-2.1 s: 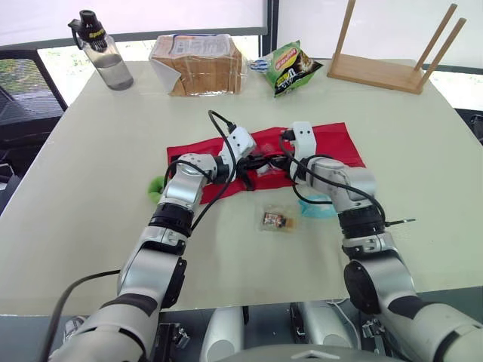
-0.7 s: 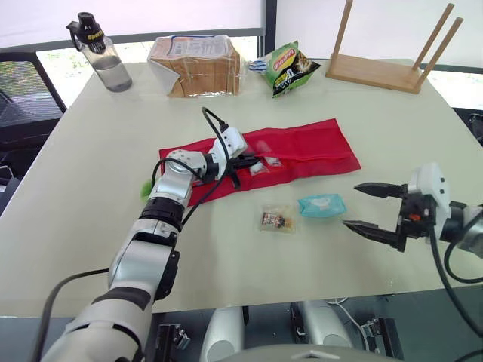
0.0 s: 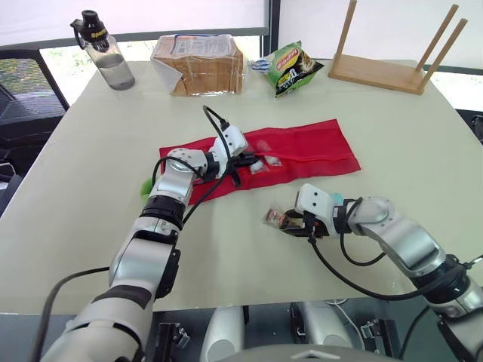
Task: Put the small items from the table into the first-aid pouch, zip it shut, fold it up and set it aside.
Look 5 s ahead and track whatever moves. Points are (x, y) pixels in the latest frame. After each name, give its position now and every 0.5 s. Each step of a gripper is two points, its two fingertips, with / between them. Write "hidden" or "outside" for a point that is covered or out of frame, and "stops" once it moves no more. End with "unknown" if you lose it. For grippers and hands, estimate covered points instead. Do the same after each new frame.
red first-aid pouch: (260, 162) (261, 161) (256, 161) (250, 161) (248, 162) (249, 164) (251, 166) stops
clear-wrapped brown snack: (279, 219) (290, 189) (289, 167) (283, 161) (281, 160) (280, 160) (280, 161) (282, 161) (283, 161) (282, 161) (279, 161)
green ring zipper pull: (155, 191) (156, 190) (156, 195) (155, 201) (155, 207) (156, 211) stops
left gripper: (260, 158)/(260, 161) (261, 157)/(262, 160) (263, 158)/(264, 160) (267, 162)/(267, 164) (268, 167)/(268, 169) stops
right gripper: (285, 213)/(280, 228) (294, 191)/(290, 198) (291, 172)/(288, 176) (284, 163)/(281, 167) (280, 161)/(277, 165) (279, 161)/(276, 164) (280, 161)/(278, 164) (284, 165)/(282, 169) (286, 166)/(284, 169) (284, 161)/(281, 164) (278, 161)/(275, 163)

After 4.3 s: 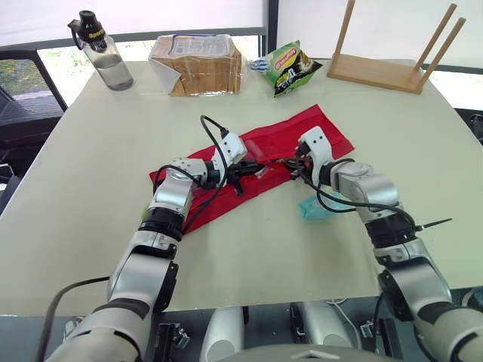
red first-aid pouch: (251, 167) (252, 167) (252, 167) (244, 166) (235, 164) (228, 164) (229, 164) (229, 163) (228, 163) (229, 169) (229, 171)
clear-wrapped brown snack: (283, 161) (280, 161) (277, 161) (267, 164) (254, 166) hidden hidden hidden hidden hidden hidden
green ring zipper pull: (156, 213) (156, 213) (156, 213) hidden hidden (118, 192) (120, 191) (120, 193) (118, 193) (117, 185) (118, 182)
left gripper: (265, 164)/(265, 167) (265, 165)/(265, 167) (266, 166)/(266, 168) (257, 158)/(258, 166) (244, 148)/(248, 163) (273, 149)/(283, 167) (284, 155)/(291, 169) (290, 158)/(294, 165) (289, 158)/(290, 161) (289, 168)/(289, 171) (288, 168)/(289, 170)
right gripper: (286, 161)/(284, 164) (280, 161)/(278, 163) (274, 161)/(272, 163) (305, 161)/(298, 174) (339, 160)/(328, 184) (365, 152)/(349, 184) (375, 156)/(355, 186) (385, 157)/(365, 187) (384, 157)/(365, 190) (363, 179)/(349, 214) (338, 189)/(330, 223)

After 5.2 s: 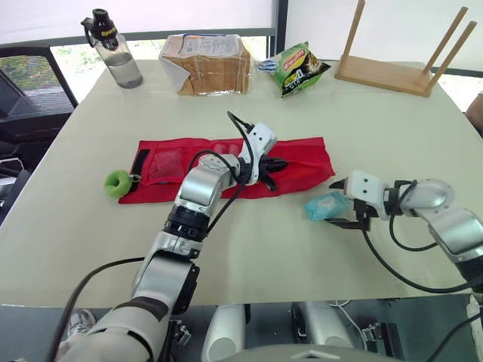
red first-aid pouch: (229, 170) (231, 168) (237, 171) (241, 172) (240, 172) (238, 172) (238, 171) (239, 171) (241, 170) (263, 172) (321, 176)
small white and blue sachet: (234, 151) (235, 150) (243, 154) (248, 156) (246, 156) (245, 156) (243, 157) (242, 159) (243, 160) (263, 162) (317, 166)
clear-wrapped brown snack: hidden hidden hidden hidden hidden hidden hidden hidden (258, 181) (279, 183) (336, 188)
light blue wipes packet: (328, 206) (329, 208) (322, 197) (321, 187) (317, 181) (313, 175) (305, 161) (303, 157) (304, 157) (323, 159) (377, 164)
green ring zipper pull: (118, 184) (120, 186) (129, 185) (134, 186) (133, 187) (130, 190) (129, 191) (128, 192) (130, 192) (150, 194) (209, 196)
left gripper: (288, 162)/(288, 164) (293, 162)/(294, 164) (304, 171)/(304, 173) (312, 175)/(312, 177) (310, 171)/(310, 173) (309, 170)/(309, 172) (305, 172)/(307, 176) (279, 170)/(291, 187) (229, 183)/(243, 211) (226, 177)/(241, 209) (250, 166)/(262, 205)
right gripper: (329, 186)/(324, 219) (333, 201)/(330, 213) (324, 193)/(321, 201) (313, 180)/(310, 185) (322, 178)/(312, 192) (323, 181)/(318, 190) (314, 175)/(309, 183) (338, 177)/(325, 190) (331, 171)/(328, 173) (340, 171)/(338, 174) (401, 178)/(398, 180)

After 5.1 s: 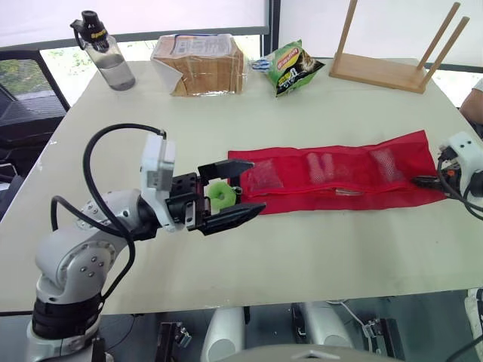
red first-aid pouch: (333, 177) (331, 179) (342, 180) (346, 181) (350, 181) (351, 181) (351, 182) (354, 184) (354, 183) (344, 179) (312, 183)
small white and blue sachet: (328, 167) (327, 167) (336, 168) (342, 169) (347, 169) (347, 169) (347, 169) (348, 170) (347, 170) hidden (313, 169)
clear-wrapped brown snack: (348, 189) (347, 189) (358, 191) (364, 191) (370, 192) (370, 192) hidden hidden hidden hidden hidden
light blue wipes packet: (387, 165) (386, 165) (396, 165) (402, 165) (406, 165) (407, 165) (407, 166) (408, 166) (408, 167) (394, 162) (369, 157)
green ring zipper pull: (221, 196) (221, 196) (230, 194) (238, 196) (245, 198) (245, 198) (246, 202) (249, 208) (251, 209) (291, 182) (370, 175)
left gripper: (254, 164)/(266, 204) (212, 162)/(230, 170) (245, 167)/(248, 173) (245, 170)/(248, 174) (249, 170)/(251, 173) (266, 163)/(268, 165) (266, 166)/(269, 168) (263, 173)/(265, 175) (263, 173)/(265, 176) (248, 185)/(250, 187) (224, 186)/(226, 189)
right gripper: (413, 179)/(411, 181) (444, 152)/(422, 178) (350, 161)/(339, 197) (343, 168)/(332, 204) (338, 172)/(326, 209) (340, 167)/(328, 204) (314, 170)/(301, 203) (265, 180)/(252, 207) (253, 199)/(250, 203) (297, 179)/(295, 183) (375, 176)/(373, 179)

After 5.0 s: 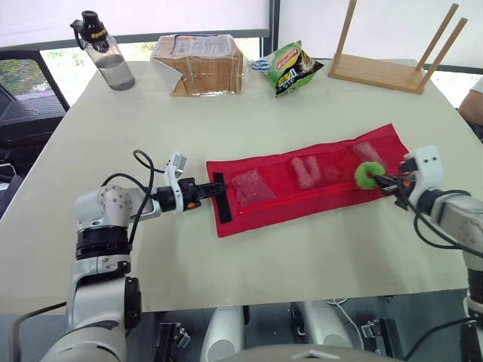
red first-aid pouch: (312, 183) (288, 178) (293, 181) (291, 181) (287, 180) (286, 178) (289, 176) (283, 179) (268, 185) (266, 185) (270, 186)
small white and blue sachet: (313, 169) (289, 170) (293, 171) (292, 171) (288, 169) (285, 167) (288, 165) (296, 168) (300, 173) hidden hidden
clear-wrapped brown snack: hidden (318, 178) (322, 179) (320, 178) (316, 176) (313, 172) (317, 169) (321, 168) hidden hidden hidden
light blue wipes packet: (369, 157) (351, 164) (355, 166) (353, 166) (348, 161) (343, 154) (344, 150) (349, 149) hidden hidden hidden
green ring zipper pull: (370, 175) (420, 179) (416, 182) (413, 182) (409, 180) (405, 177) (402, 174) (372, 168) (322, 166) (303, 186) (304, 191)
left gripper: (224, 186)/(226, 189) (195, 173)/(198, 175) (209, 153)/(221, 166) (235, 149)/(250, 175) (255, 162)/(267, 196) (255, 164)/(267, 197) (254, 159)/(267, 191) (246, 159)/(261, 188) (222, 173)/(237, 195) (187, 195)/(204, 205) (197, 209)/(203, 210)
right gripper: (375, 176)/(373, 179) (425, 182)/(423, 185) (428, 195)/(413, 199) (400, 198)/(386, 197) (371, 191)/(368, 179) (372, 183)/(370, 161) (373, 173)/(370, 158) (358, 175)/(355, 174) (329, 186)/(324, 197) (328, 191)/(318, 225) (340, 149)/(332, 202)

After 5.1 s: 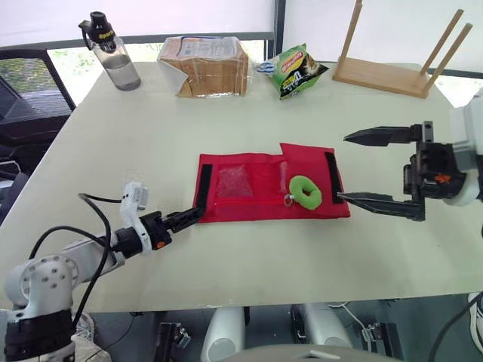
red first-aid pouch: (272, 186) (273, 185) (273, 184) (236, 186) (225, 182) (246, 182) (280, 186) (290, 188) (294, 189) (296, 190) (293, 193)
green ring zipper pull: (305, 192) (309, 190) (310, 189) (275, 197) (262, 195) (271, 201) (289, 214) (291, 220) stops
left gripper: (201, 211)/(205, 210) (216, 199)/(219, 196) (225, 201)/(227, 198) (187, 201)/(189, 198) (186, 192)/(189, 189) (227, 189)/(230, 188) (289, 192)/(292, 193) (306, 201)/(308, 203) (307, 183)/(313, 190) (312, 161)/(321, 170) (318, 186)/(319, 188)
right gripper: (343, 139)/(336, 195) (345, 139)/(335, 191) (347, 136)/(336, 185) (302, 148)/(296, 173) (277, 171)/(274, 179) (289, 180)/(287, 183) (319, 178)/(317, 181) (370, 161)/(359, 185) (405, 153)/(388, 193) (407, 170)/(393, 208) (411, 181)/(398, 219)

